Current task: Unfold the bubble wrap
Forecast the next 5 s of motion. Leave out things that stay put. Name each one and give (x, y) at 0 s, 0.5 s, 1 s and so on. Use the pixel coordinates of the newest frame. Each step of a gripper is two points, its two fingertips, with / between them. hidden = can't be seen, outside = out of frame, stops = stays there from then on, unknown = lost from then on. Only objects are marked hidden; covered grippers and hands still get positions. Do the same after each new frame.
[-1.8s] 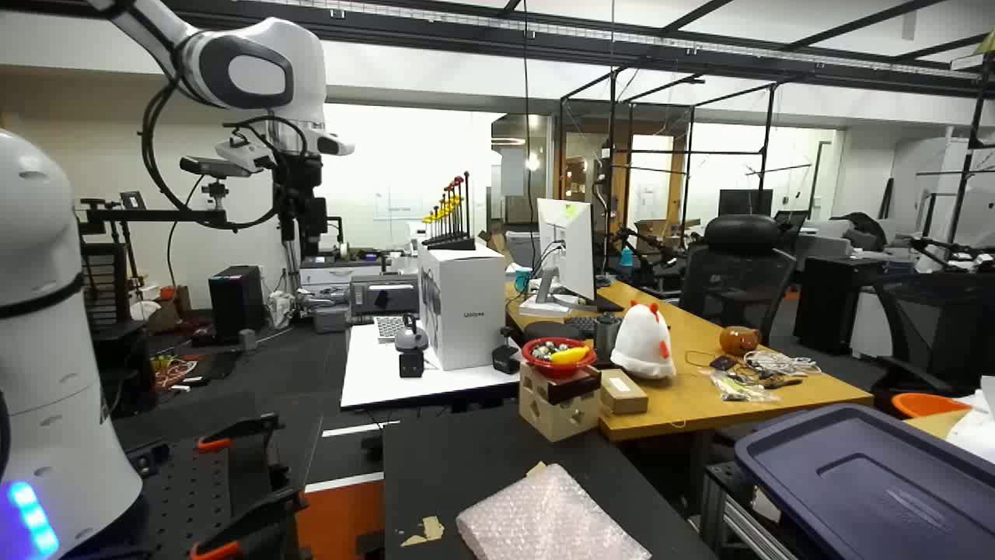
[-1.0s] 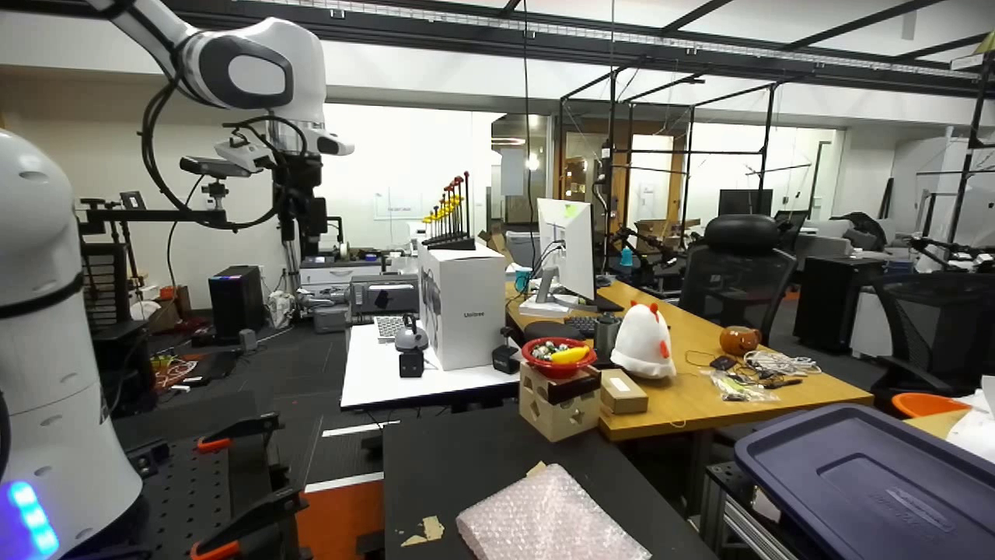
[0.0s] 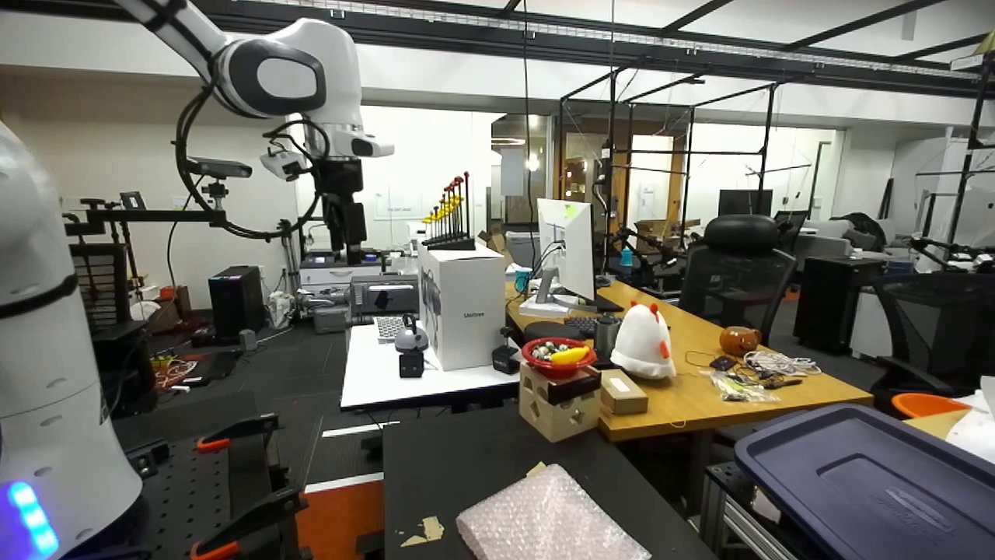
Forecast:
gripper: (357, 263)/(341, 250) (421, 305)/(407, 289) (480, 353)/(461, 335) (526, 377)/(504, 359) (528, 377)/(508, 358) (556, 403)/(537, 381) (623, 450)/(592, 422) (662, 482)/(617, 446) (661, 496)/(612, 457) (655, 516)/(607, 473) (652, 527)/(605, 482)

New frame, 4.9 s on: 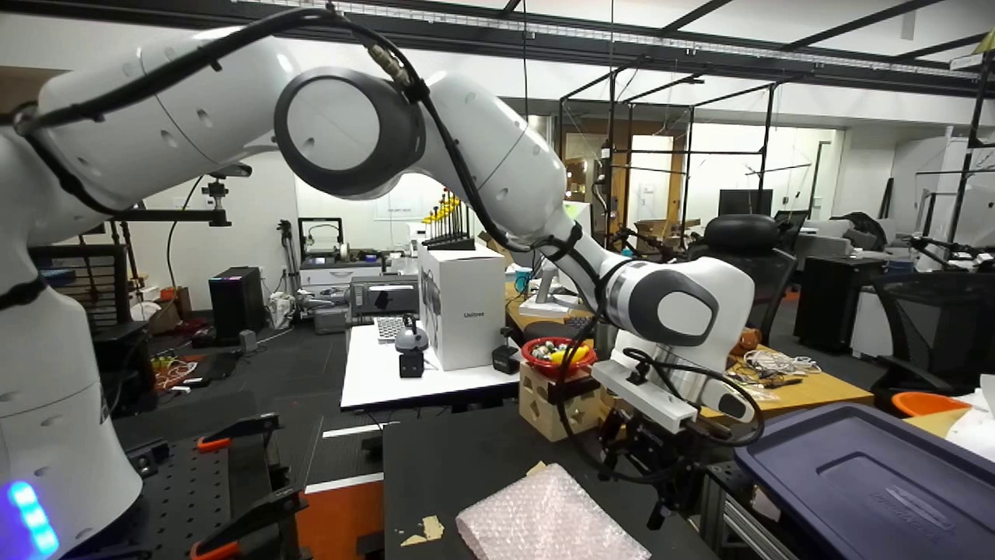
gripper: (653, 526)/(606, 482) (652, 535)/(606, 490) (654, 551)/(608, 503) outside/(592, 516) outside/(573, 514) outside/(569, 540) outside/(582, 546) outside/(576, 547) outside/(564, 548) outside outside

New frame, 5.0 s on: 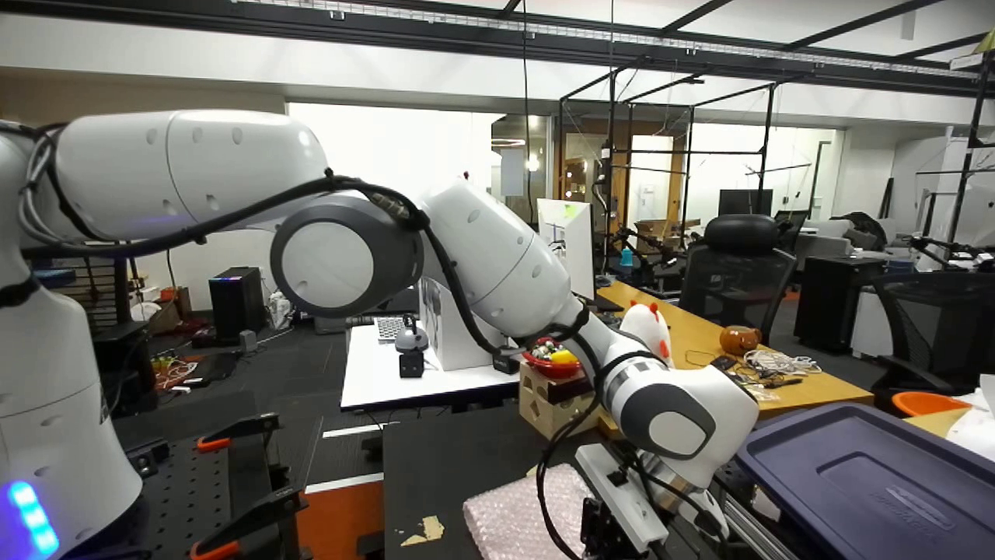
pink bubble wrap: (549, 524) (584, 545) (601, 547) (616, 544) (628, 534) (629, 518) (619, 503) (610, 494) (606, 498) (596, 499) (587, 502)
gripper: outside outside outside (665, 553)/(663, 551) (668, 511)/(666, 510) (656, 480)/(654, 479) (624, 442)/(622, 442) (608, 423)/(606, 423) (598, 418)/(596, 418) (573, 405)/(570, 404) (558, 398)/(533, 387)

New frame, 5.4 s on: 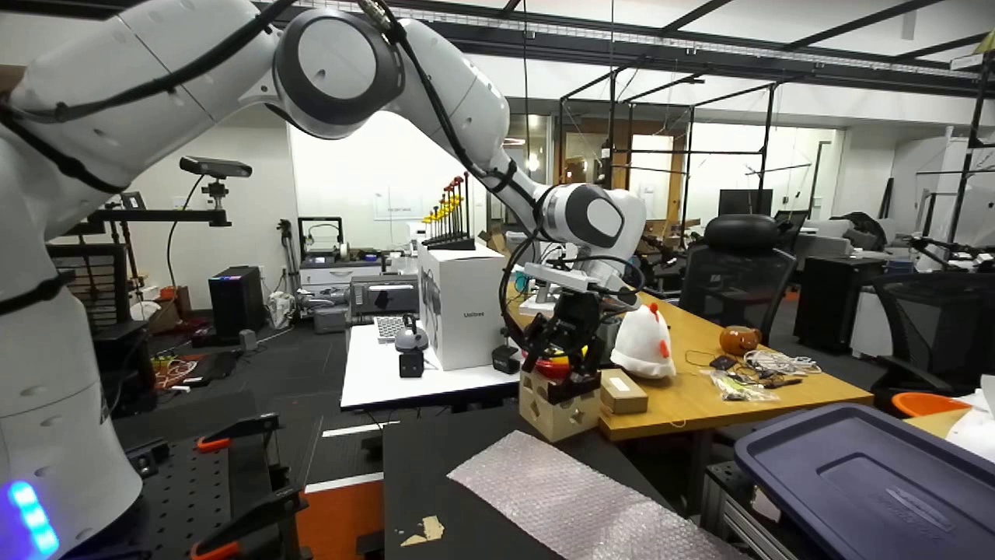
pink bubble wrap: (585, 512) (585, 512) (585, 512) (585, 512) (585, 512) (585, 512) (585, 515) (585, 520) (579, 524) (571, 529) (567, 530)
gripper: (563, 393)/(528, 372) (630, 432)/(595, 406) (638, 457)/(604, 427) (621, 490)/(589, 457) (627, 523)/(593, 489) (643, 533)/(602, 499) (645, 550)/(603, 513) outside/(609, 530) outside/(610, 555) outside outside/(621, 524)

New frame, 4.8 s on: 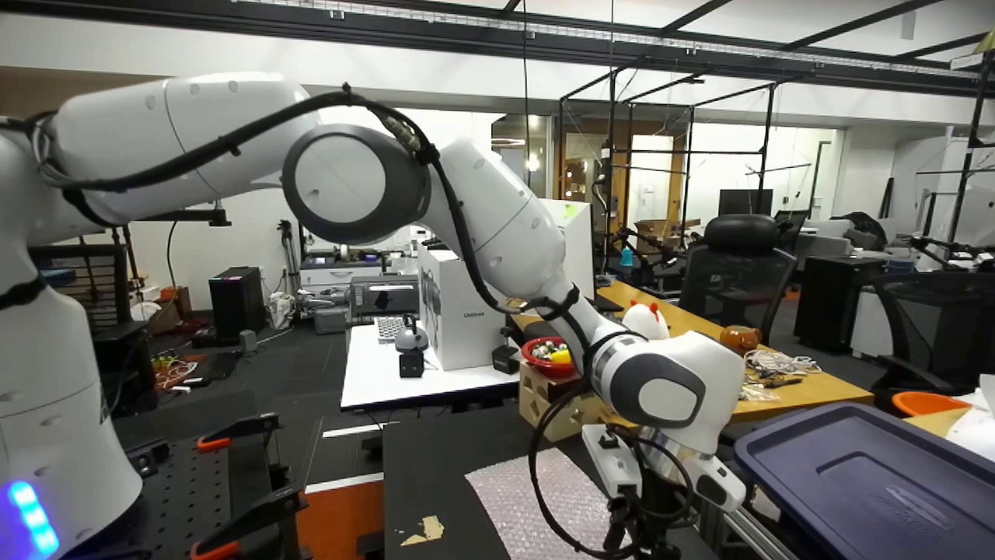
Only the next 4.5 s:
gripper: outside/(611, 552) (636, 516)/(615, 475) (586, 447)/(572, 420) (563, 409)/(555, 386) (559, 393)/(551, 368) (562, 403)/(537, 370) (548, 364)/(514, 337) (524, 324)/(493, 307) (506, 287)/(486, 277) (507, 288)/(490, 278)

